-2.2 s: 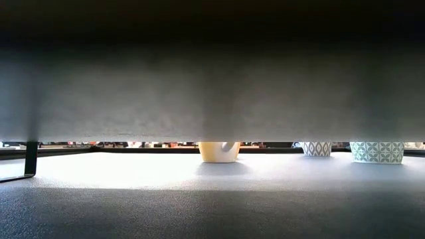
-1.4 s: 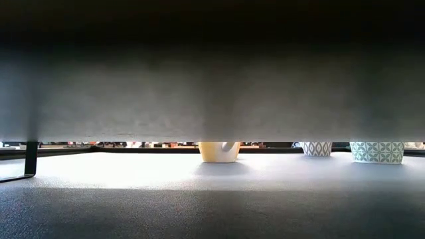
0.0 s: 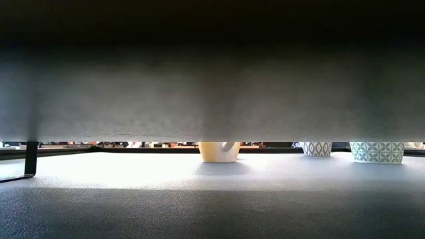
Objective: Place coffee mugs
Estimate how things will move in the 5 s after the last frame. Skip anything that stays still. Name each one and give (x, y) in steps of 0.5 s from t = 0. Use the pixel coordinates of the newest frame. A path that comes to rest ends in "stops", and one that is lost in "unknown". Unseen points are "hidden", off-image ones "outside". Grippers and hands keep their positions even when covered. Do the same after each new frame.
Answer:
yellow and white mug: (219, 141) (219, 141) (219, 141) (219, 141) (219, 141) (217, 140) (210, 138) (205, 136) (206, 138) stops

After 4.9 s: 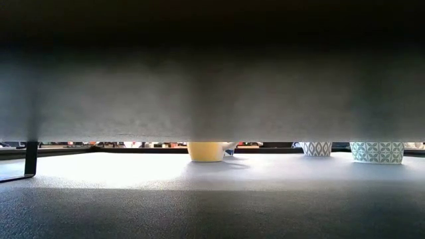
yellow and white mug: (208, 140) (206, 140) (202, 138) (198, 135) (203, 138) (205, 141) (205, 141) (205, 141) hidden hidden hidden

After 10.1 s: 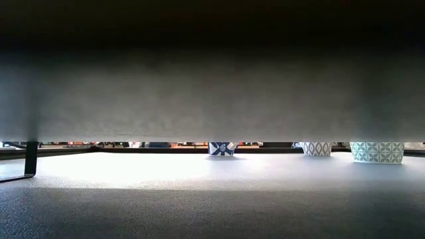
green floral patterned mug: (377, 139) (377, 139) (377, 139) (377, 139) (377, 139) (377, 139) (377, 139) (366, 138) hidden hidden hidden

